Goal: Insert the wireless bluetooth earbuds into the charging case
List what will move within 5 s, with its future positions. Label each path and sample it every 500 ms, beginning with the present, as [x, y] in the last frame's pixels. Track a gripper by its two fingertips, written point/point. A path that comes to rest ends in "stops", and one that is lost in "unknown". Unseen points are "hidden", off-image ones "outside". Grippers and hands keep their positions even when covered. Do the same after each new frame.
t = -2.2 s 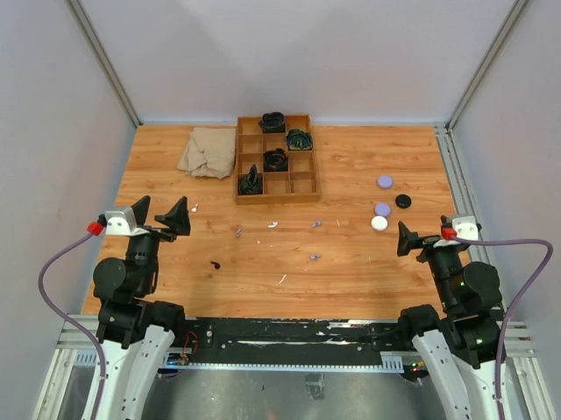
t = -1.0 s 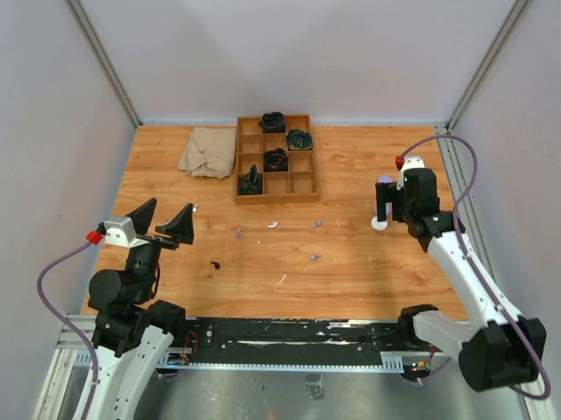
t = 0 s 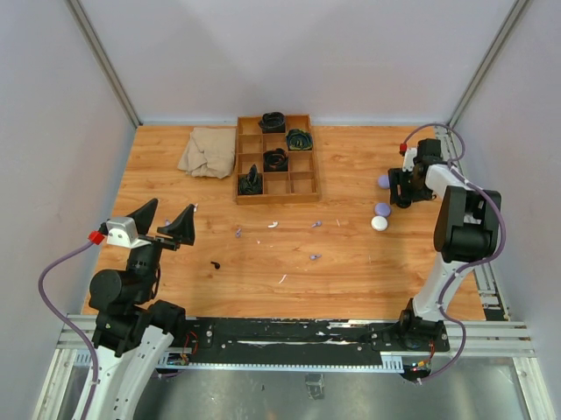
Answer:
black charging case: [403, 201] [403, 201] [386, 201] [362, 203] [329, 218] [301, 218] [296, 218] [292, 218] [290, 218] [290, 222] [293, 229]
robot's left gripper: [158, 198]/[192, 203] [160, 198]/[193, 204] [164, 199]/[197, 205] [188, 189]/[218, 195] [238, 192]/[259, 196] [274, 204]/[289, 209] [285, 212]/[295, 215] [290, 215]/[295, 217] [285, 211]/[288, 214] [287, 220]/[289, 225] [289, 224]/[290, 230]
robot's right gripper: [392, 202]/[412, 201] [394, 202]/[408, 201] [387, 196]/[401, 196] [357, 203]/[371, 199] [321, 219]/[334, 211] [292, 222]/[304, 210] [287, 224]/[298, 212] [285, 224]/[296, 211] [286, 237]/[301, 211] [293, 247]/[299, 219] [289, 244]/[290, 228]

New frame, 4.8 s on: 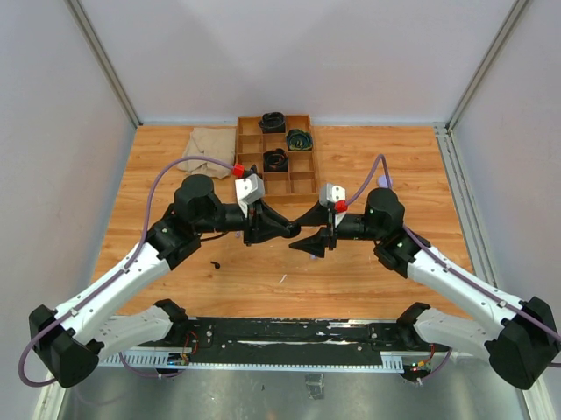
black charging case: [293, 229] [294, 229] [292, 231] [291, 230] [291, 230] [289, 229] [290, 229] [296, 228] [305, 229] [310, 228] [312, 227]
robot's left gripper: [288, 225]/[290, 231] [289, 225]/[290, 232] [288, 227]/[289, 234] [284, 216]/[290, 239] [280, 209]/[290, 231] [274, 201]/[289, 222] [260, 200]/[280, 217] [231, 230]/[257, 229] [212, 259]/[238, 251] [212, 267]/[237, 258] [220, 265]/[245, 256]
robot's right gripper: [290, 244]/[291, 225] [288, 243]/[288, 229] [287, 241]/[287, 232] [288, 241]/[287, 233] [288, 238]/[288, 231] [288, 240]/[288, 232] [289, 239]/[290, 232] [294, 242]/[296, 234] [302, 238]/[305, 231] [306, 236]/[310, 229] [308, 235]/[311, 227]

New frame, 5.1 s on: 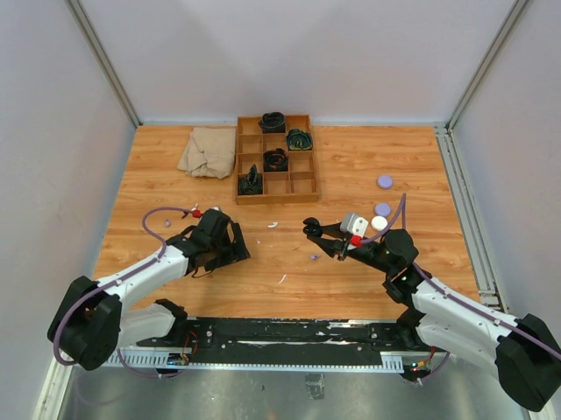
black charging case: [312, 227] [312, 227] [312, 228] [312, 228] [312, 228] [312, 228] [311, 228] [308, 224] [304, 216] [303, 208] [303, 204]
black earbud: hidden [228, 259] [228, 259] [228, 259] [228, 259] [228, 260] [230, 253] [243, 235] hidden hidden hidden
robot's left gripper: [224, 263]/[249, 254] [225, 248]/[250, 241] [222, 251]/[239, 250] [224, 255]/[237, 255] [226, 257]/[236, 257] [227, 257]/[234, 258] [230, 252]/[235, 252] [248, 221]/[253, 221] [263, 197]/[267, 198] [279, 193]/[282, 196] [289, 195]/[292, 199]
robot's right gripper: [308, 234]/[311, 227] [308, 234]/[312, 227] [308, 234]/[312, 227] [308, 235]/[312, 228] [308, 235]/[312, 228] [308, 235]/[312, 228] [308, 236]/[311, 229] [305, 231]/[308, 224] [299, 223]/[302, 215] [297, 213]/[301, 206] [296, 210]/[300, 203]

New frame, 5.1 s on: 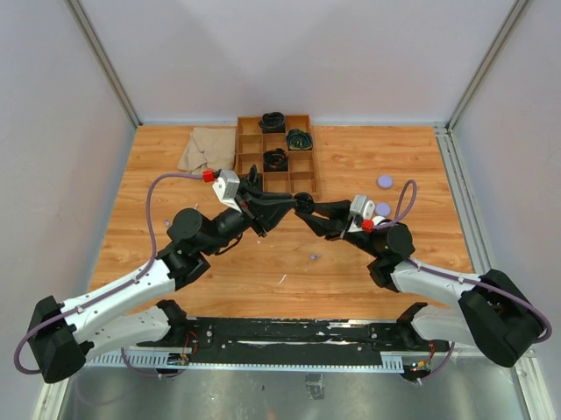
black charging case: [303, 203] [304, 203] [304, 203] [304, 203] [305, 203] [305, 202] [306, 202] [306, 203] [307, 210] [310, 218] [313, 223]
robot's left gripper: [292, 196]/[295, 200] [300, 198]/[302, 202] [299, 200]/[302, 203] [297, 200]/[302, 207] [284, 195]/[297, 208] [286, 193]/[303, 209] [283, 194]/[300, 206] [277, 194]/[295, 205] [247, 193]/[269, 197] [209, 199]/[233, 197] [184, 203]/[204, 200]
robot's right gripper: [296, 210]/[300, 202] [296, 210]/[300, 203] [297, 210]/[300, 202] [297, 210]/[300, 202] [298, 209]/[301, 201] [298, 209]/[301, 201] [298, 209]/[302, 201] [298, 209]/[302, 201] [300, 216]/[304, 208] [304, 225]/[307, 218] [308, 229]/[311, 222]

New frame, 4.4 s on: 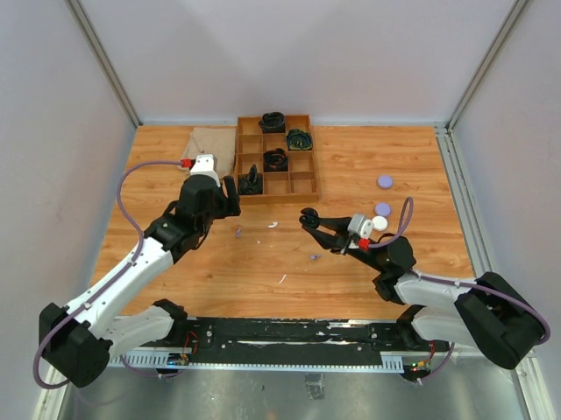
black earbud: hidden [185, 213] [185, 213] [185, 213] [185, 213] [186, 213] [197, 224] [210, 237] hidden [215, 241] [215, 241]
robot's left gripper: [214, 198]/[238, 196] [187, 202]/[208, 199] [177, 204]/[193, 201] [180, 206]/[189, 204] [181, 211]/[190, 209] [185, 211]/[192, 210] [189, 218]/[194, 217] [210, 235]/[214, 233] [212, 241]/[224, 237] [209, 247]/[221, 244] [207, 238]/[218, 237]

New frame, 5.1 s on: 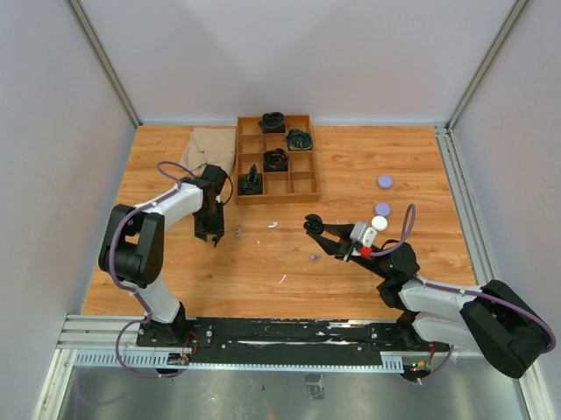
black charging case: [313, 224] [313, 224] [312, 225] [312, 225] [310, 220] [309, 215] [307, 210] [307, 208] stops
black earbud: [215, 241] [215, 241] [216, 242] [224, 235] [237, 218] [258, 203] [279, 201] hidden hidden hidden hidden
robot's left gripper: [207, 240]/[218, 239] [210, 240]/[219, 239] [213, 240]/[219, 239] [219, 235]/[224, 234] [235, 212]/[240, 212] [256, 196]/[260, 196] [279, 194]/[281, 196] [301, 200]/[303, 202] [306, 201]/[308, 203] stops
robot's right gripper: [307, 230]/[311, 222] [307, 230]/[311, 223] [307, 231]/[311, 223] [307, 231]/[310, 224] [305, 226]/[309, 218] [303, 221]/[307, 214] [301, 214]/[305, 207] stops

